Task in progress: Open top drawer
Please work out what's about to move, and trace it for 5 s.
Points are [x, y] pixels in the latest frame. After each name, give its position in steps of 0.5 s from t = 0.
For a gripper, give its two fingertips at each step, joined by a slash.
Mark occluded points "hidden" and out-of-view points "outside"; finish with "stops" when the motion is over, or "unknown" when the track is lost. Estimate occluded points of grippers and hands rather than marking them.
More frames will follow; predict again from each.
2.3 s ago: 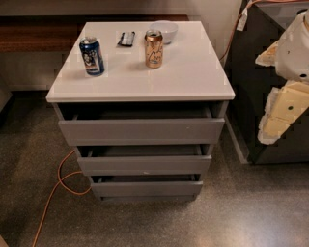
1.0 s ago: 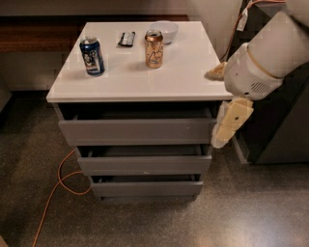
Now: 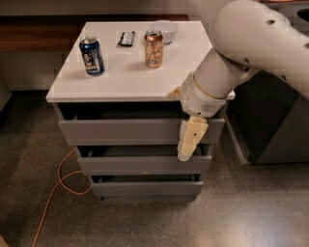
robot gripper: [182, 158]/[168, 96] [172, 160]/[159, 101] [161, 162]/[150, 106] [152, 164]/[142, 110] [147, 162]/[138, 111] [141, 160]/[134, 112] [135, 159]/[130, 113] [130, 158]/[127, 113] [128, 156]/[126, 113] [127, 149]/[126, 119] [127, 136]/[127, 129]

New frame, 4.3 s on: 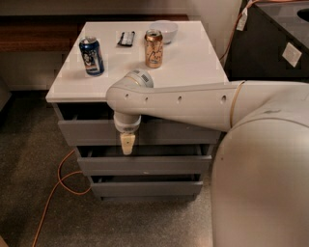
gray drawer: [141, 124] [141, 126] [141, 128] [141, 130] [141, 134] [140, 136] [140, 137] [140, 138] [140, 138] [140, 139] [140, 141]
robot gripper: [127, 153]/[126, 116] [127, 140]/[127, 126] [127, 139]/[127, 132] [127, 143]/[127, 136] [126, 147]/[126, 141] [123, 151]/[123, 145] [121, 154]/[121, 147] [120, 155]/[120, 148] [119, 155]/[120, 149] [117, 155]/[117, 149] [116, 159]/[112, 132]

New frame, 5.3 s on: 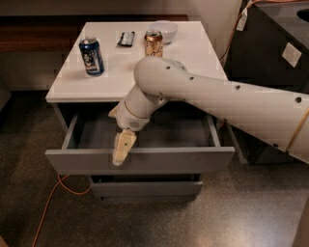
gray drawer: [140, 141] [140, 141] [140, 141] [140, 141] [140, 141] [140, 141] [140, 141] [140, 146] [140, 150] [139, 152] [139, 154]
robot gripper: [117, 163]/[109, 115] [118, 151]/[113, 120] [118, 139]/[116, 125] [118, 133]/[118, 130] [116, 138]/[115, 135] [113, 144]/[113, 141] [111, 149]/[111, 146] [106, 157]/[106, 154] [101, 165]/[101, 162] [99, 167]/[99, 164] [96, 171]/[95, 168]

